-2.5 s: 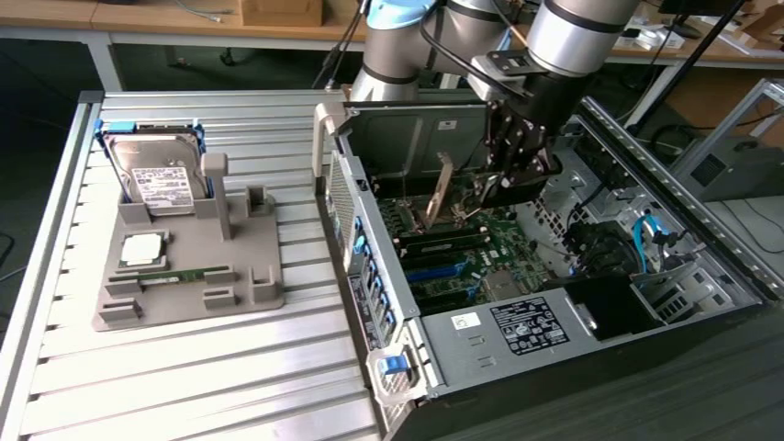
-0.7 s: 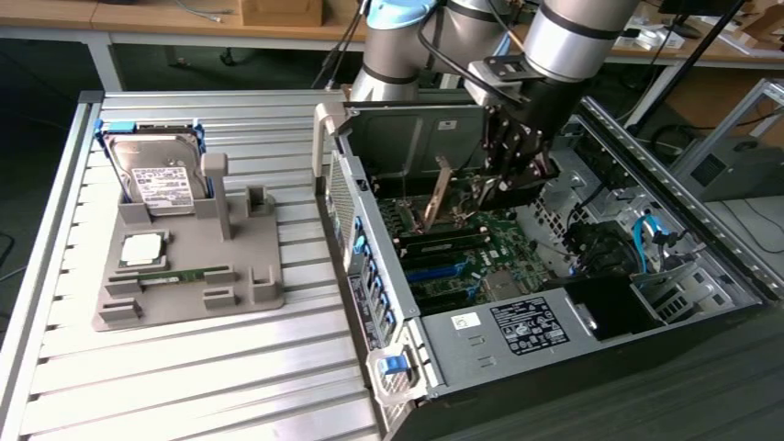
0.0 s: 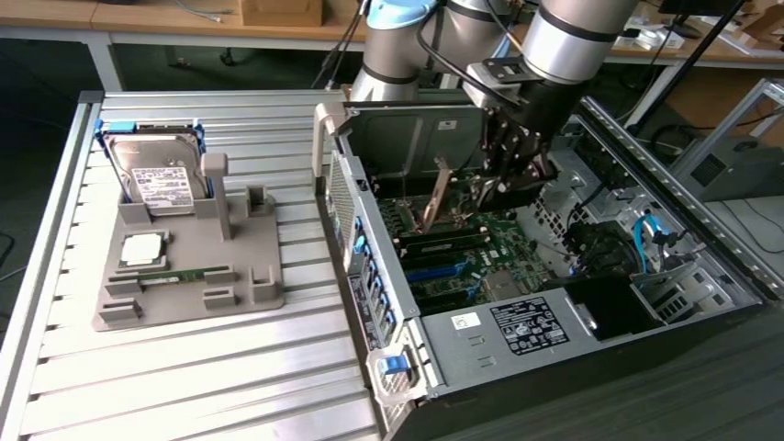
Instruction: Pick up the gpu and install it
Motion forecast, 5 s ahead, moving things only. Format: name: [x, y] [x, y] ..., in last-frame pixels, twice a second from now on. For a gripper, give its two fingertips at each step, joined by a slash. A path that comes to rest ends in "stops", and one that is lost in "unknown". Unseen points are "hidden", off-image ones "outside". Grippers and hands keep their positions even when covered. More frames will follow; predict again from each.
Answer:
graphics card with metal bracket: [484, 197] [482, 198] [481, 199] [480, 201] [478, 203] [477, 205] [476, 207] [474, 209] stops
gripper: [494, 181]/[499, 192] [493, 183]/[498, 194] [492, 184]/[497, 195] [491, 186]/[495, 197] [489, 187]/[494, 198] [488, 189]/[493, 200] [487, 191]/[492, 202] [485, 193]/[490, 204] [485, 196]/[490, 207] stops

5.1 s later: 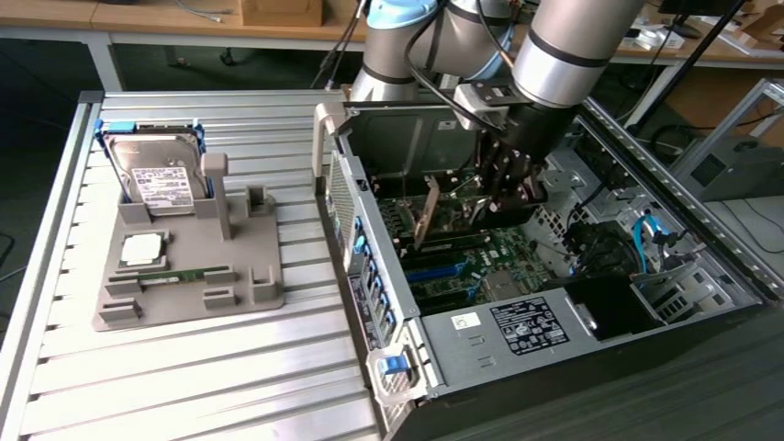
graphics card with metal bracket: [475, 216] [472, 218] [469, 220] [466, 222] [462, 224] [459, 227] [457, 229] [456, 230] [455, 232] stops
gripper: [486, 201]/[491, 212] [483, 203]/[488, 214] [480, 206]/[485, 217] [477, 208]/[481, 219] [473, 212]/[478, 223] [470, 215]/[475, 226] [468, 217]/[473, 228] [467, 219]/[472, 230] [465, 221]/[470, 232] stops

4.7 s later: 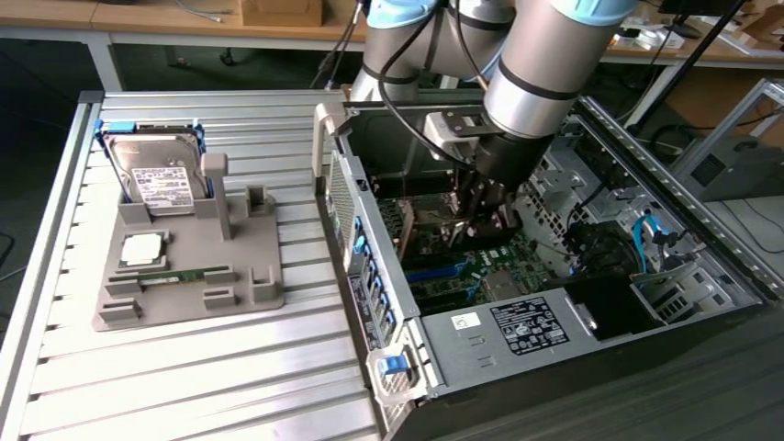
graphics card with metal bracket: [453, 235] [450, 237] [448, 240] [444, 242] [441, 245] [437, 247] [435, 249] [433, 251] stops
gripper: [463, 224]/[468, 235] [460, 227]/[465, 238] [457, 230]/[462, 241] [454, 232]/[459, 243] [450, 235]/[455, 246] [446, 238]/[450, 249] [443, 241]/[448, 252] [441, 243]/[446, 254] stops

